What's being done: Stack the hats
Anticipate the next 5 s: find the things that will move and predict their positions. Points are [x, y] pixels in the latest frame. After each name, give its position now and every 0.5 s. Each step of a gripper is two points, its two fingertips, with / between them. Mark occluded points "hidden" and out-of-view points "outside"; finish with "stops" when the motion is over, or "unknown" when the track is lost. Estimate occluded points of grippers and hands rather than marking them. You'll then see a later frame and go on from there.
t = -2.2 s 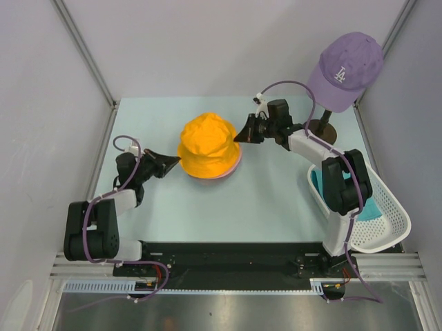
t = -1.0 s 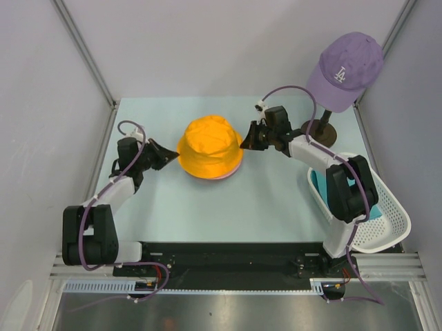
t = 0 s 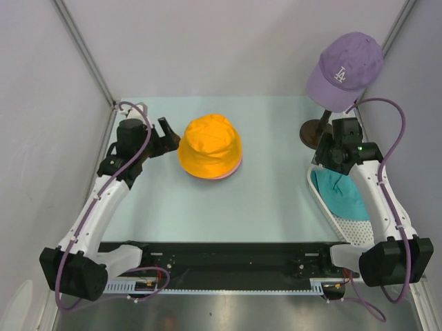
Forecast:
teal bucket hat: [345, 195] [345, 195] [345, 194] [326, 176] [276, 146] [249, 145] [250, 144] [249, 122] [243, 100] [222, 113] [215, 126]
robot's left gripper: [156, 144]/[177, 137] [155, 138]/[178, 132] [153, 139]/[176, 134] [199, 131]/[221, 137] [233, 132]/[252, 144] [223, 131]/[245, 141] [238, 135]/[240, 136] [246, 106]/[246, 106] [230, 79]/[230, 79] [197, 104]/[197, 104] [166, 126]/[188, 131]
robot's right gripper: [316, 162]/[333, 168] [317, 179]/[331, 182] [319, 182]/[323, 183] [322, 153]/[322, 153] [276, 135]/[276, 135] [257, 131]/[257, 131] [256, 132]/[256, 132] [274, 115]/[274, 115] [253, 103]/[253, 103] [227, 120]/[227, 120] [216, 146]/[216, 146]

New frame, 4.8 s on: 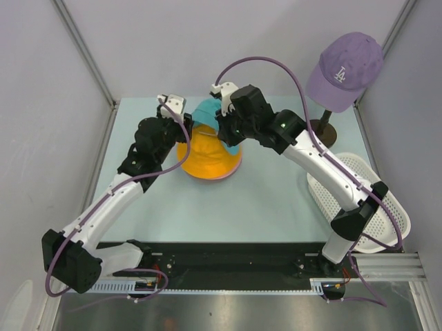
teal bucket hat: [216, 124] [213, 130] [213, 133] [213, 134] [214, 133] [214, 133] [212, 131] [208, 136] [203, 146] stops
robot's left gripper: [179, 115]/[193, 119] [149, 147]/[175, 150] [155, 162]/[176, 158] [179, 161]/[190, 149] [185, 156]/[193, 145] [192, 144]/[196, 135] [195, 125]/[195, 125] [179, 140]/[179, 140] [175, 158]/[175, 158] [178, 156]/[178, 156] [178, 156]/[178, 156]
robot's right gripper: [219, 137]/[219, 137] [211, 153]/[211, 153] [209, 159]/[209, 159] [210, 159]/[210, 159] [211, 159]/[211, 159] [210, 159]/[210, 159] [208, 155]/[209, 155] [211, 156]/[232, 145] [234, 128]/[249, 126] [234, 136]/[243, 136] [231, 148]/[239, 148]

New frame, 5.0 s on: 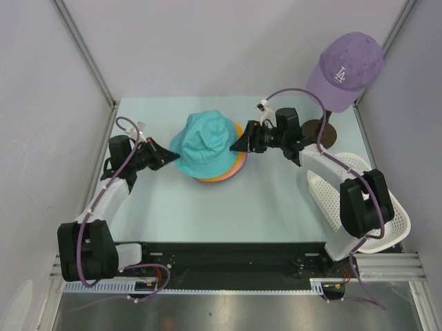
orange bucket hat: [212, 149] [212, 149] [213, 148] [213, 148] [213, 146] [213, 144] [213, 143] [214, 143] [214, 143] stops
teal bucket hat: [204, 145] [204, 145] [208, 143] [211, 146] [210, 144] [209, 142] [209, 141] [209, 141] [210, 141] [212, 140] [215, 140]
robot's left gripper: [178, 156]/[178, 156] [179, 155]/[179, 155] [180, 152]/[180, 152] [185, 156]/[185, 156] [184, 145]/[184, 145] [182, 142]/[184, 141] [184, 142]/[185, 141] [185, 142]/[186, 141] [185, 142]/[186, 141] [186, 138]/[186, 138] [187, 139]/[187, 139]
robot's right gripper: [231, 148]/[239, 148] [234, 149]/[234, 149] [240, 148]/[240, 148] [243, 155]/[243, 155] [244, 147]/[252, 149] [233, 115]/[243, 116] [228, 115]/[235, 116] [226, 118]/[230, 119] [228, 121]/[228, 121] [235, 125]/[235, 125] [241, 131]/[241, 131]

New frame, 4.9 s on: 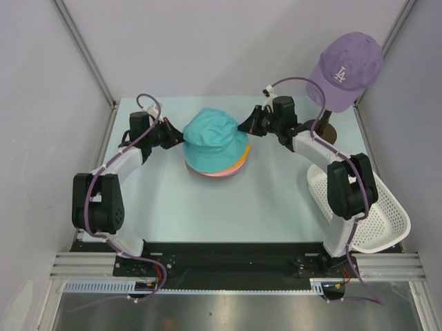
orange bucket hat: [216, 141] [218, 140] [218, 140] [215, 143] [213, 145] [212, 148] [211, 150] [212, 149] stops
robot's left gripper: [187, 138]/[187, 138] [189, 137]/[189, 137] [181, 129]/[191, 122] [173, 142]/[180, 135] [186, 145]/[188, 142] [187, 146]/[187, 146] [186, 143]/[186, 143] [189, 137]/[189, 136] [166, 133]/[178, 126] [178, 162]/[186, 155] [186, 158]/[188, 156]
robot's right gripper: [240, 129]/[240, 129] [242, 132]/[242, 132] [246, 141]/[246, 141] [242, 147]/[242, 147] [241, 149]/[241, 149] [239, 152]/[239, 152] [232, 162]/[238, 163] [244, 195]/[259, 193] [248, 145]/[261, 147] [239, 129]/[248, 132] [241, 133]/[241, 133]

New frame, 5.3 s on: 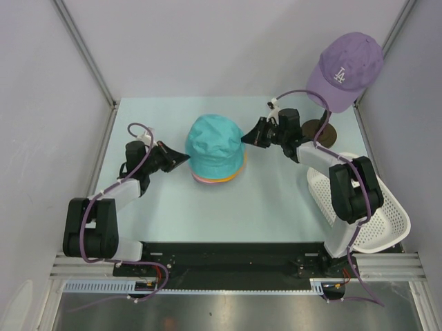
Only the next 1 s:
robot's left gripper: [189, 157]/[189, 157] [187, 156]/[189, 154] [142, 153]/[159, 140]
robot's right gripper: [242, 141]/[242, 141] [241, 142]/[243, 142] [261, 159]/[276, 162]

